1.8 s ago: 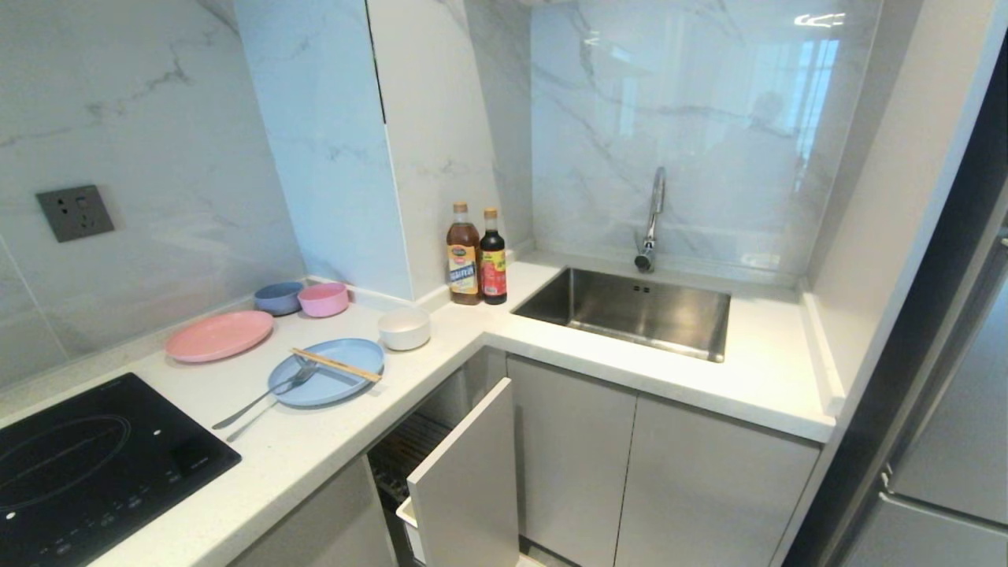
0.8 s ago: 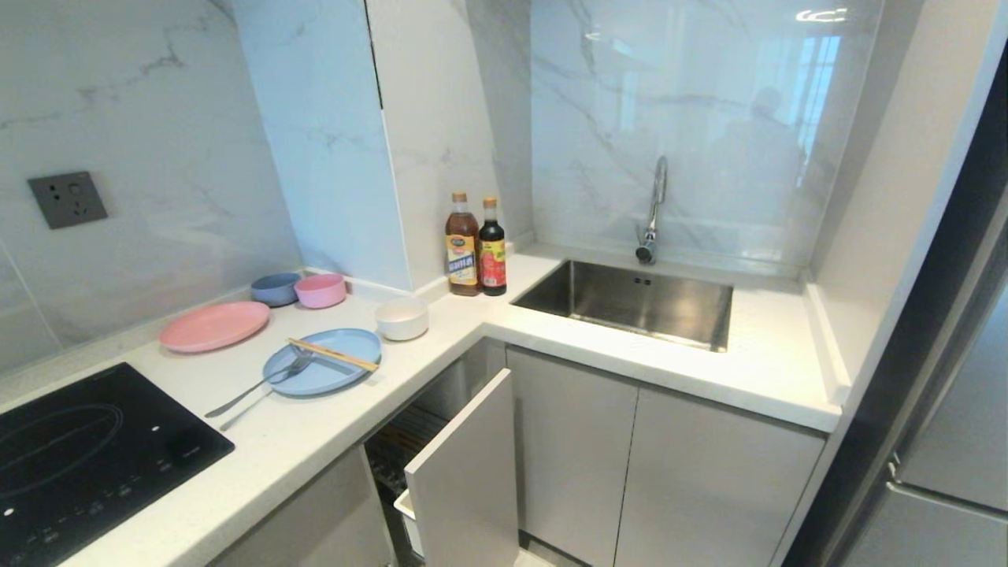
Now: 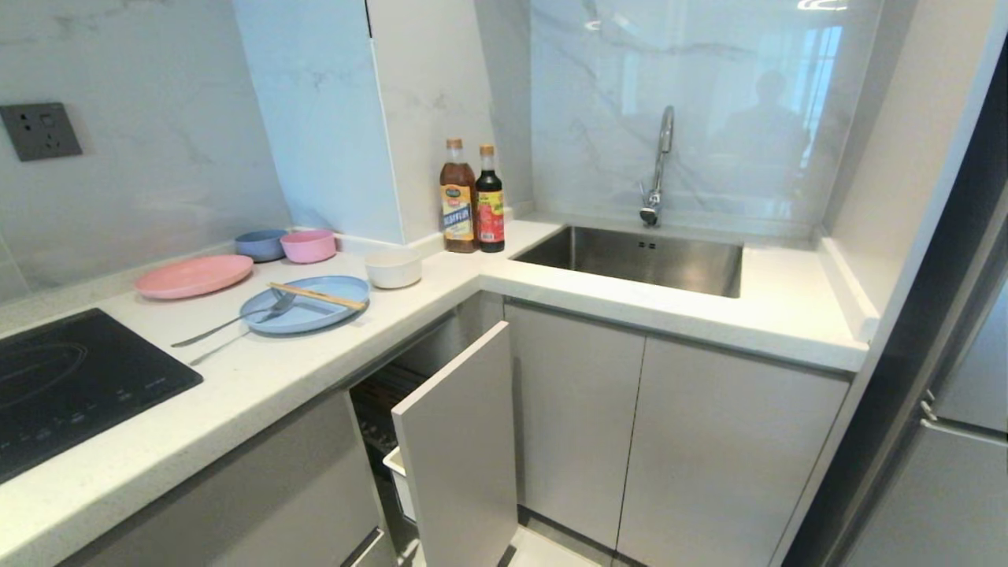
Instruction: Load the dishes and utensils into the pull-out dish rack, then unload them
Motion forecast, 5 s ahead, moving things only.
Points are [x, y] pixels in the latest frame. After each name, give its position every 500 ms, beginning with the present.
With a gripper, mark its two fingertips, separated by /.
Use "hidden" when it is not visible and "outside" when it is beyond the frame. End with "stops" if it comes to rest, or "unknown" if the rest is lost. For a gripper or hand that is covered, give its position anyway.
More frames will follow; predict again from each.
pull-out dish rack drawer: [446, 447] [443, 430] [439, 417] stops
pair of wooden chopsticks: [318, 296] [308, 253] [301, 232] [301, 232] [301, 232] [301, 232] [301, 232] [301, 232] hidden hidden hidden
blue plate: [306, 304] [292, 263] [285, 241] [285, 241] [285, 241] [285, 241] [285, 241] [285, 241] [285, 241] [285, 241] hidden
metal fork: [238, 321] [219, 276] [209, 250] [209, 250] [209, 250] [209, 250] [209, 250] [209, 250] hidden [209, 250] hidden
robot's left gripper: outside outside outside outside outside outside outside [185, 126]/[187, 126] [332, 223]/[333, 223] [362, 274]/[363, 274] [387, 296]/[388, 297]

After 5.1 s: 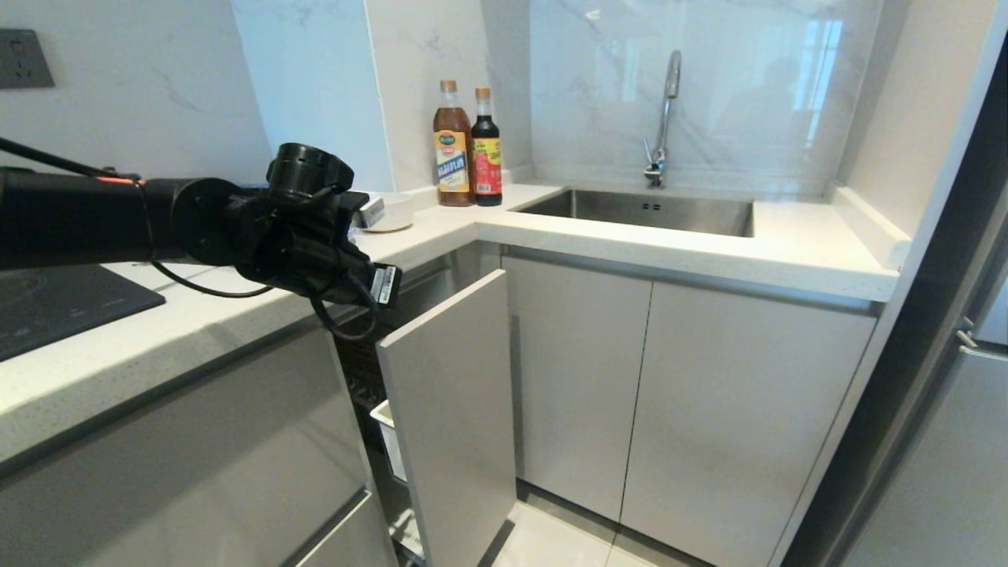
pull-out dish rack drawer: [439, 417] [439, 417] [439, 417] [440, 418] [450, 423] [460, 427] [471, 432] [484, 437] [497, 443] [513, 448] [521, 452]
robot's left gripper: [389, 302]/[390, 303] [394, 317]/[395, 317] [398, 325]/[399, 326] [401, 332]/[403, 332] [416, 338]/[417, 338] [441, 350]/[442, 350] [468, 350]/[469, 351] [499, 354]/[500, 355] [531, 363]/[532, 364] [561, 378]/[562, 378] [589, 391]/[590, 391]

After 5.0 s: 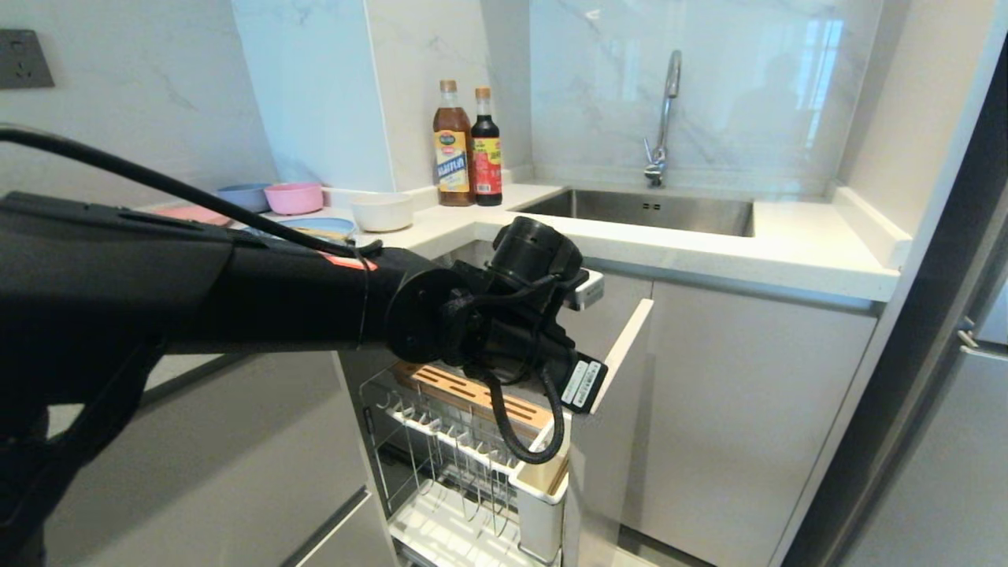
robot's left gripper: [589, 391]/[590, 391] [598, 394]/[599, 394] [582, 386]/[584, 387] [537, 364]/[538, 364] [468, 318]/[470, 319] [362, 247]/[364, 247] [72, 167]/[75, 167] outside outside outside outside

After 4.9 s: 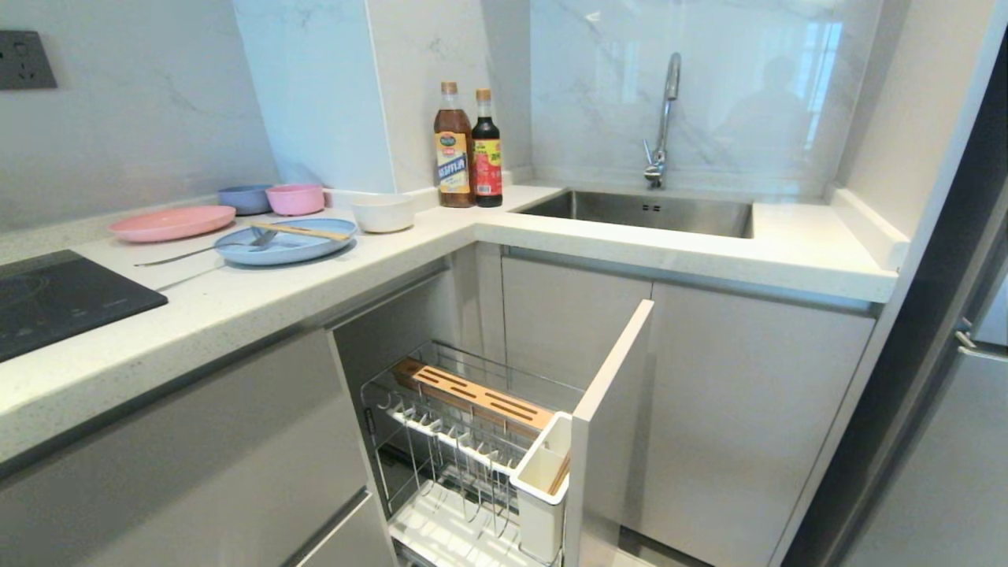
pull-out dish rack drawer: [521, 452] [521, 452] [521, 451] [519, 445] [513, 435] [507, 424] [502, 416] stops
pair of wooden chopsticks: [301, 232] [301, 232] [299, 230] [284, 216] [245, 186] [195, 154] [157, 131] stops
blue plate: [285, 241] [285, 241] [284, 240] [268, 226] [229, 199] [179, 171] [141, 149] stops
metal fork: [209, 250] [209, 250] [208, 249] [187, 238] [140, 213] [93, 183] [58, 160] stops

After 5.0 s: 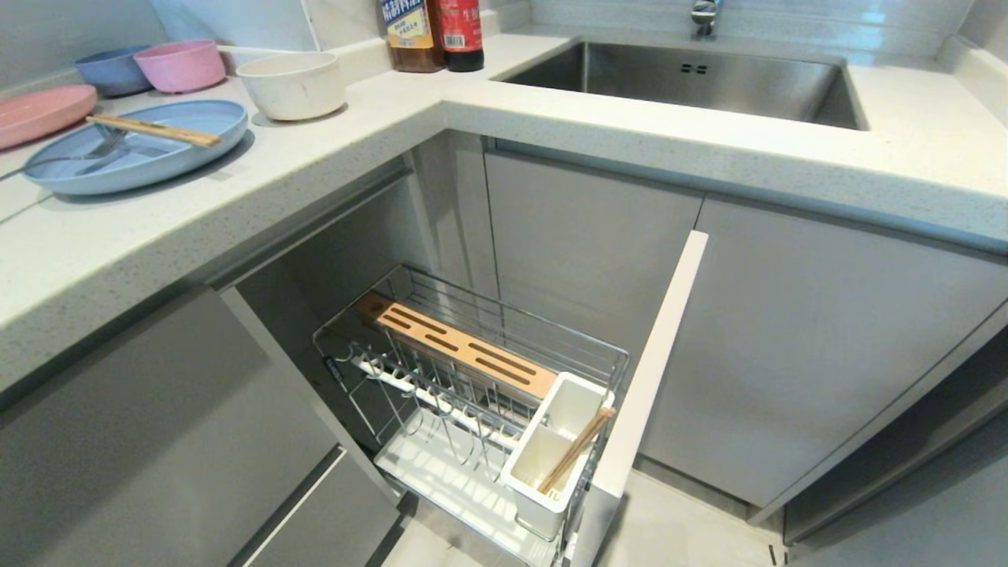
robot's left gripper: outside outside outside outside [84, 57]/[86, 55] [118, 94]/[129, 85] [113, 125]/[175, 76] [123, 158]/[206, 103] [123, 164]/[214, 107] [130, 162]/[211, 112] [172, 145]/[179, 141]

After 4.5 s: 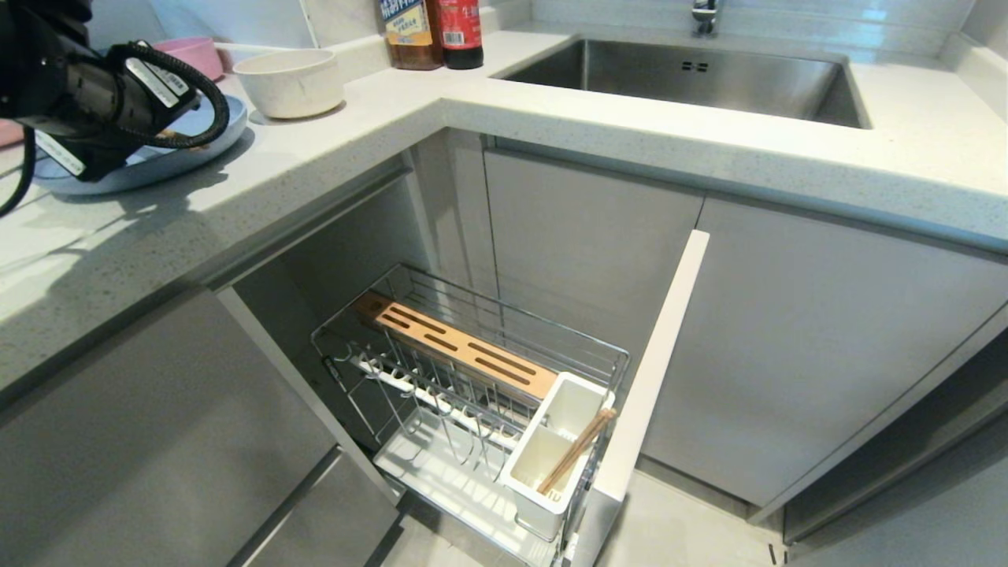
pair of wooden chopsticks: [142, 131] hidden hidden hidden [110, 66] [199, 166] [257, 346] [300, 477] [373, 513] [427, 504] [452, 493]
robot's left gripper: [133, 161]/[209, 114] [172, 145]/[179, 141] [150, 130]/[157, 125] [96, 75]/[104, 69] [183, 23]/[190, 15] [289, 139]/[296, 132] [316, 365]/[324, 365] [305, 527]/[312, 534] [375, 549]/[381, 556] [434, 522]/[440, 528] [451, 514]/[457, 520]

